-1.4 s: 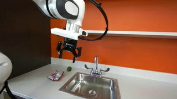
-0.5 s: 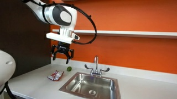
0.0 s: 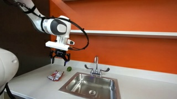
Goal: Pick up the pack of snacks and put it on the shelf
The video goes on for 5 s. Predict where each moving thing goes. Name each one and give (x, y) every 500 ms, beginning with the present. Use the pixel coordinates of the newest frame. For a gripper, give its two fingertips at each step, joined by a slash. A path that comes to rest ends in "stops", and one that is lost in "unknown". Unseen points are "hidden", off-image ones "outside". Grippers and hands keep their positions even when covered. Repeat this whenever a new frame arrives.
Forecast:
red and silver snack bag: (56, 76) (56, 76) (56, 76) (56, 76) (56, 76) (56, 76) (56, 76) (56, 76) (57, 76) (58, 75) (58, 71)
gripper: (65, 65)/(54, 64) (64, 71)/(54, 69) (63, 73)/(54, 71) (62, 75)/(52, 73) (59, 76)/(50, 75) (58, 77)/(49, 75) (59, 78)/(51, 76) (59, 78)/(54, 77) (58, 77)/(57, 77) (59, 76)/(58, 76) (59, 72)/(58, 72)

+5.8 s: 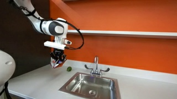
red and silver snack bag: (57, 63) (57, 49) (58, 34) (61, 24) (65, 16) (69, 20) (72, 24) (75, 27) (77, 28) stops
gripper: (57, 65)/(57, 65) (58, 51)/(57, 51) (59, 35)/(58, 35) (61, 22)/(61, 22) (66, 17)/(66, 17) (69, 20)/(69, 20) (73, 24)/(72, 24) (76, 28)/(75, 28) (78, 28)/(75, 28) (79, 24)/(72, 24) (78, 21)/(70, 21)

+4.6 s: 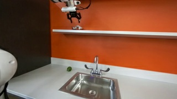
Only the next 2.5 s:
gripper: (79, 23)/(72, 23) (77, 20)/(69, 21) (72, 20)/(62, 21) (71, 35)/(60, 34) (71, 55)/(59, 53) (73, 69)/(61, 66)

